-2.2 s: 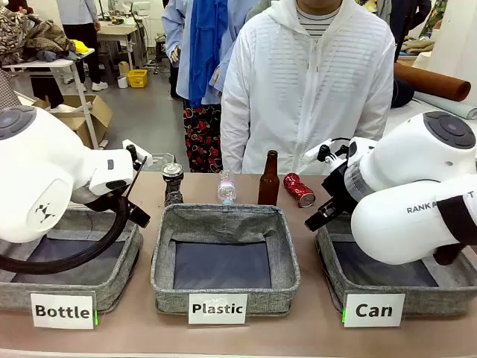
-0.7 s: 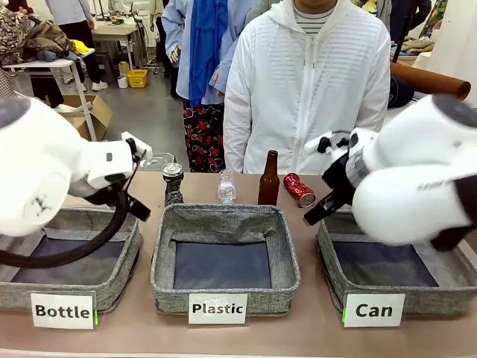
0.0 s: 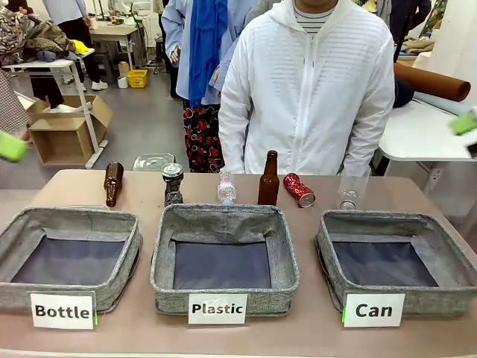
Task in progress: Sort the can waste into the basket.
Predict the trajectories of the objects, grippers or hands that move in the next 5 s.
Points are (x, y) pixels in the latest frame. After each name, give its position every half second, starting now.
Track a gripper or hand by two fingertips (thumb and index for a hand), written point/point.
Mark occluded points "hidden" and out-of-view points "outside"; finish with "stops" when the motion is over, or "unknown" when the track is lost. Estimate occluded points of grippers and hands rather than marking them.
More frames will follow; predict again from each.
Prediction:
brown glass bottle: (113, 183) (113, 183) (113, 183) (113, 183) (109, 200) (104, 217) (99, 233) (95, 250) (93, 253) stops
hand on the left: outside outside outside (129, 167)/(104, 168) (121, 183)/(97, 185) (114, 200)/(91, 203) (107, 216)/(84, 221) (99, 232)/(78, 238) (111, 183)/(97, 190) (144, 155)/(142, 162) outside
robot's left gripper: (11, 150)/(14, 156) outside outside outside outside outside outside outside outside outside outside
robot's right gripper: outside/(464, 129) outside outside (459, 189)/(443, 159) (384, 183)/(354, 178) (375, 172)/(346, 170) (338, 171)/(313, 175) (320, 179)/(297, 183) (314, 184)/(292, 188) (311, 187)/(289, 191) (302, 191)/(295, 193)

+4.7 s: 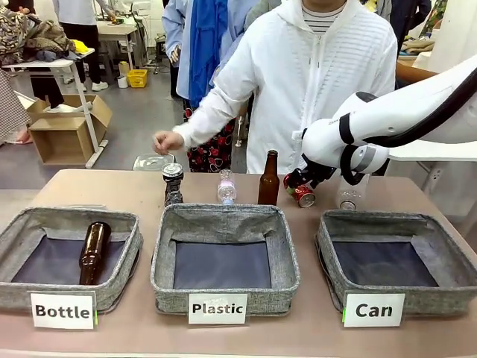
brown glass bottle: (269, 181) (269, 181) (269, 181) (269, 181) (269, 181) (267, 158) (265, 129) (220, 130) (113, 177) (45, 234) (54, 245)
crushed red can: (299, 190) (300, 189) (301, 188) (336, 162) (431, 202) (435, 235) (413, 263) (400, 280) stops
hand on the left: (159, 148)/(162, 154) outside (223, 151)/(216, 157) (253, 79)/(252, 89) (277, 143)/(258, 155) (280, 147)/(259, 158) (279, 126)/(262, 135) (237, 134)/(218, 137) (136, 184)/(107, 176) (74, 226)/(36, 222) (89, 201)/(64, 204)
robot's right gripper: (308, 189)/(290, 192) (304, 191)/(293, 193) (304, 191)/(294, 193) (328, 163)/(319, 164) (441, 208)/(447, 209) (455, 224)/(468, 228) (436, 205)/(449, 212) (428, 199)/(446, 207) (417, 168)/(431, 148) (413, 164)/(428, 137) (414, 165)/(429, 139)

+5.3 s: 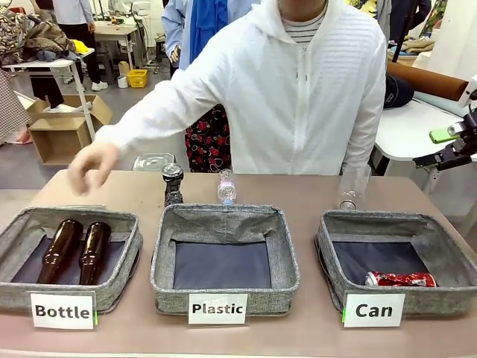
small plastic bottle with pink label: (227, 187) (227, 187) (227, 187) (227, 187) (227, 187) (227, 187) (227, 187) (227, 187) (229, 174) (226, 149) (208, 182)
hand on the left: (98, 186)/(81, 193) (221, 138)/(214, 145) (256, 152)/(254, 159) (220, 138)/(214, 146) (191, 161)/(168, 164) (188, 183)/(166, 184) (187, 192)/(167, 192) (220, 192)/(198, 192) (245, 176)/(222, 178) (242, 148)/(215, 157) (228, 179)/(190, 188)
robot's left gripper: outside outside outside outside (65, 150)/(63, 178) outside outside outside outside/(3, 169) (68, 157)/(64, 161) (114, 166)/(105, 162)

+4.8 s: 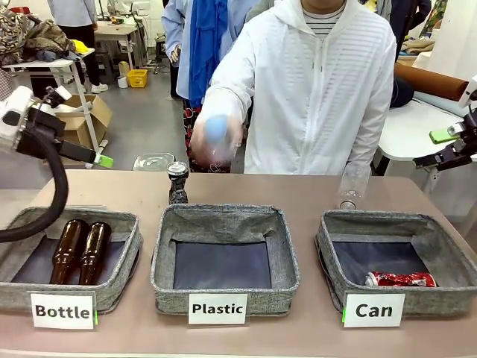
brown glass bottle: (94, 254) (94, 254) (94, 254) (94, 254) (94, 254) (94, 254) (94, 254) (91, 254) (85, 254) stops
brown glass bottle: (68, 252) (68, 252) (68, 252) (68, 252) (68, 252) (68, 252) (68, 252) (66, 252) (61, 252) stops
crushed black can: (178, 185) (178, 185) (178, 185) (178, 185) (178, 185) (178, 185) (178, 185) (178, 185) (179, 184) (178, 180) (156, 174)
small plastic bottle with pink label: (218, 142) (194, 243) (189, 264) stops
large clear plastic bottle: (353, 186) (353, 186) (353, 186) (353, 186) (353, 186) (352, 187) (341, 174) (311, 151) (283, 142) (271, 130) (269, 163)
hand on the left: (237, 141)/(203, 151) (213, 235)/(170, 242) (218, 217)/(189, 227) (257, 166)/(248, 170) (283, 160)/(282, 166) (285, 160)/(284, 166) (287, 156)/(286, 163) (287, 146)/(288, 162) (281, 130)/(282, 158) (283, 117)/(269, 143) (289, 149)/(260, 151)
hand on the right: outside outside outside outside outside (343, 164)/(361, 175) (331, 165)/(358, 182) (314, 139)/(327, 163) (295, 135)/(294, 162) (315, 145)/(311, 162) outside
robot's left gripper: (110, 165)/(102, 161) (107, 163)/(102, 159) (45, 157)/(46, 151) (118, 174)/(115, 158) (139, 192)/(136, 174) (145, 192)/(142, 174) (169, 193)/(166, 174) (179, 194)/(175, 177) (189, 183)/(187, 177) (193, 181)/(193, 179) (155, 162)/(153, 157)

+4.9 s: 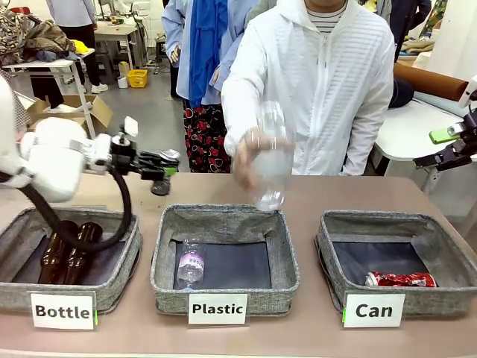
brown glass bottle: (83, 254) (90, 254) (96, 254) (101, 254) stops
brown glass bottle: (57, 252) (62, 252) (67, 252) stops
crushed black can: (165, 173) (121, 178) (76, 184) (80, 187) (183, 195) (328, 219) (416, 240) (419, 242) (423, 254) (426, 247) (391, 245)
large clear plastic bottle: (271, 155) (261, 195) (251, 235) (244, 259) (244, 259) (244, 259) (247, 259) (259, 259) (259, 259) (269, 257) (270, 258)
hand on the left: (291, 147)/(262, 149) (279, 157)/(250, 160) (267, 166)/(238, 172) (265, 159)/(247, 165) (274, 139)/(271, 145) outside outside outside outside outside outside
robot's left gripper: (174, 170)/(172, 165) (69, 163)/(75, 154) (63, 196)/(74, 183) (94, 196)/(104, 183) (177, 173)/(181, 162) (405, 183)/(402, 170) (439, 255)/(435, 241) (441, 249)/(437, 236) (439, 253)/(433, 230) (435, 251)/(425, 216) (422, 187)/(405, 160)
robot's right gripper: (415, 165)/(430, 139) (415, 165)/(430, 139) (415, 165)/(430, 139) (423, 165)/(437, 139) outside outside outside outside outside outside outside

